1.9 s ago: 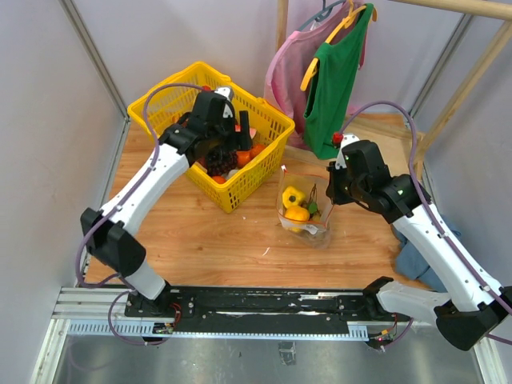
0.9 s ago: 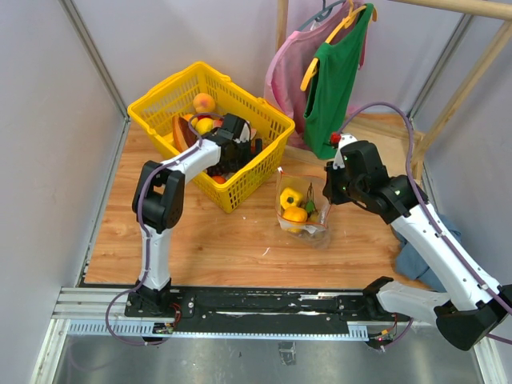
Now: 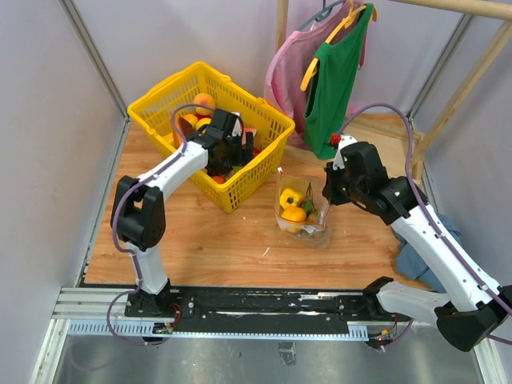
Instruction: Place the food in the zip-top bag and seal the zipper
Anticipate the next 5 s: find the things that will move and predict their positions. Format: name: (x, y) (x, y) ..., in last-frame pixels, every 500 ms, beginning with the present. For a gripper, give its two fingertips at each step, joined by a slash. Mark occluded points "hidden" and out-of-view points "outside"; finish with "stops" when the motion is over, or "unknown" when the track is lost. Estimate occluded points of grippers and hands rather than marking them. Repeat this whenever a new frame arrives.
bumpy green fruit: (239, 162) (238, 155) (243, 149) (259, 153) (286, 179) (294, 191) (296, 192) (295, 191) (293, 192) stops
robot's left gripper: (232, 165)/(254, 164) (226, 151)/(249, 150) (227, 147)/(250, 148) (244, 150)/(267, 157) (275, 173)/(294, 189) (286, 187)/(305, 205) (281, 184)/(302, 199) (278, 182)/(302, 198) (276, 180)/(301, 197) (266, 160)/(295, 176) (224, 145)/(255, 149)

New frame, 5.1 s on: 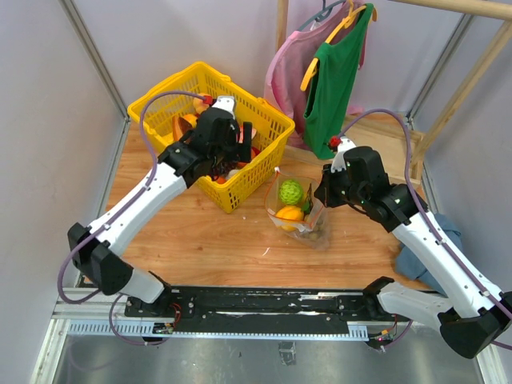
bumpy green fruit: (290, 191) (290, 192) (290, 192) (290, 192) (290, 192) (290, 192) (290, 192) (290, 193) hidden hidden (292, 202)
orange fruit: (218, 182) (218, 182) (218, 182) hidden (222, 171) (238, 169) (267, 169) (298, 192) (306, 208) (304, 216) (302, 223)
robot's left gripper: (218, 146)/(249, 149) (211, 169)/(238, 172) (208, 183)/(233, 187) (213, 190)/(230, 192) (214, 171)/(231, 172) (223, 152)/(242, 154) (267, 175)/(282, 184) (295, 195)/(309, 206) (300, 207)/(318, 224) (285, 193)/(308, 210) (268, 206)/(286, 213)

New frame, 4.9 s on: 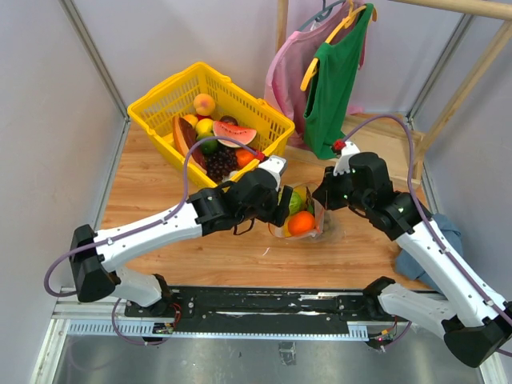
bumpy green fruit: (292, 202) (293, 201) (288, 198) (284, 195) (286, 197) (286, 197) (284, 199) (287, 197) (283, 197) (279, 199) (278, 199)
orange fruit: (302, 223) (307, 223) (313, 221) (319, 219) (320, 220) (321, 221) (317, 221) (318, 220) (313, 221) stops
robot's left gripper: (267, 202)/(288, 211) (280, 210)/(280, 210) (285, 200)/(285, 200) (279, 199)/(279, 199) (282, 201)/(282, 201) (286, 198)/(286, 198) (281, 205)/(282, 205) (276, 199)/(277, 199) (273, 197)/(275, 197) (262, 185)/(281, 191) (223, 148)/(251, 149)
robot's right gripper: (313, 194)/(314, 194) (320, 193)/(320, 193) (331, 187)/(331, 187) (328, 187)/(329, 187) (326, 189)/(326, 189) (329, 190)/(329, 190) (328, 190)/(328, 190) (332, 188)/(332, 188) (321, 189)/(321, 189) stops

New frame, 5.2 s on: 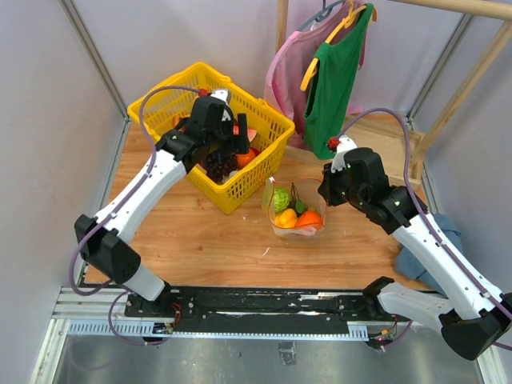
small orange pumpkin: (245, 157) (245, 157) hidden hidden hidden (239, 159) (265, 180) (291, 202) (297, 205) stops
robot's left gripper: (222, 144)/(249, 144) (236, 157)/(258, 155) (242, 173)/(263, 171) (243, 173)/(256, 172) (235, 160)/(249, 159) (229, 141)/(245, 141) (261, 165)/(276, 171) (296, 185)/(309, 195) (293, 183)/(308, 195) (287, 182)/(307, 197) (268, 187)/(290, 198)

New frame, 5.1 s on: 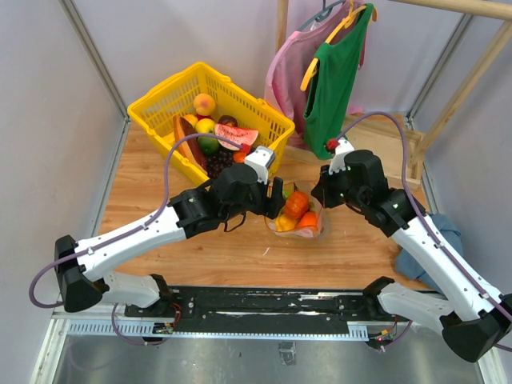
robot's left gripper: (264, 191)/(285, 201) (261, 196)/(282, 204) (263, 197)/(284, 204) (244, 163)/(266, 167) (222, 151)/(243, 152) (219, 179)/(239, 181) (219, 193)/(238, 194) (221, 199)/(235, 200) (224, 191)/(232, 191) (221, 180)/(237, 180) (220, 195)/(240, 196)

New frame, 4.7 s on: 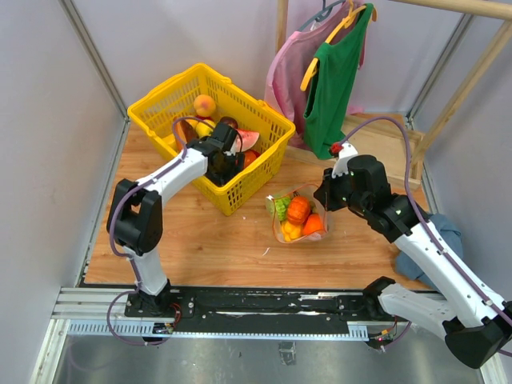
dark red plum: hidden hidden hidden hidden (267, 176) (288, 204) (305, 218) hidden hidden (291, 237) (292, 238)
robot's left gripper: (220, 186)/(240, 187) (221, 200)/(240, 201) (225, 200)/(239, 201) (226, 179)/(240, 179) (237, 161)/(252, 163) (285, 200)/(297, 211) (297, 208)/(309, 219) (302, 203)/(315, 217) (295, 199)/(316, 218) (277, 191)/(299, 211) (257, 195)/(275, 217)
robot's right gripper: (315, 194)/(315, 193) (314, 194)/(314, 194) (313, 194)/(314, 194) (313, 194)/(313, 194) (311, 195)/(312, 195) (310, 195)/(310, 195) (308, 195)/(309, 195) (305, 196)/(305, 196) (307, 195)/(308, 195) (312, 195)/(312, 195) (314, 197)/(315, 197)

